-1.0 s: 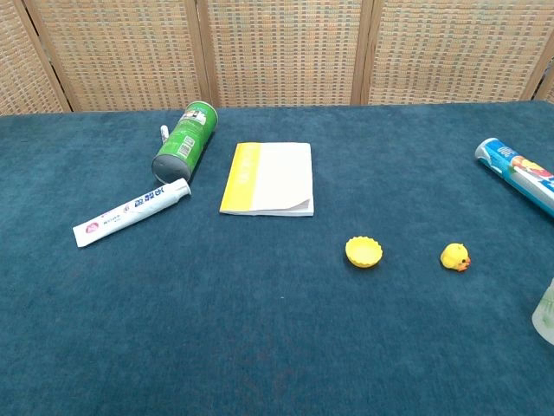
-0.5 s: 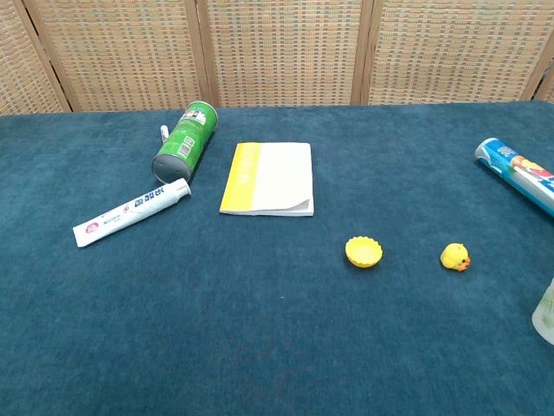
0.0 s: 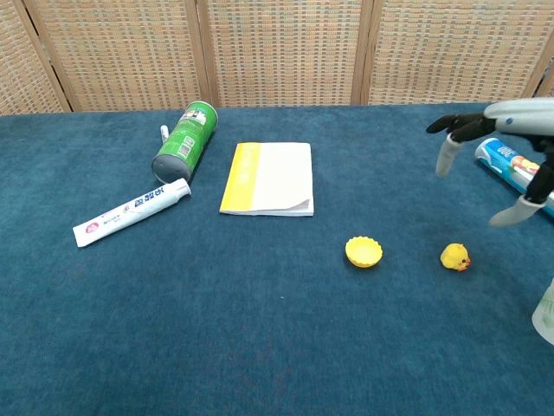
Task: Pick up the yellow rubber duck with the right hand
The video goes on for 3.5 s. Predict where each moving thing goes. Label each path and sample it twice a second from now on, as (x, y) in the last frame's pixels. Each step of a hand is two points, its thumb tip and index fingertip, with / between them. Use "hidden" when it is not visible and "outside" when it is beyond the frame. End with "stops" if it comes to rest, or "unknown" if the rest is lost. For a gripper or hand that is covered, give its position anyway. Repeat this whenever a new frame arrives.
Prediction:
yellow rubber duck: (455, 257) (455, 257) (454, 256) (450, 252) (396, 223) (357, 239) (364, 243) (364, 249)
five-fingered robot hand: (491, 223)/(441, 174) (457, 259)/(424, 229) (460, 265)/(435, 239) (452, 262)/(437, 244) (400, 232)/(382, 215) (358, 248)/(345, 232) (369, 250)/(351, 237) (388, 237)/(327, 177)

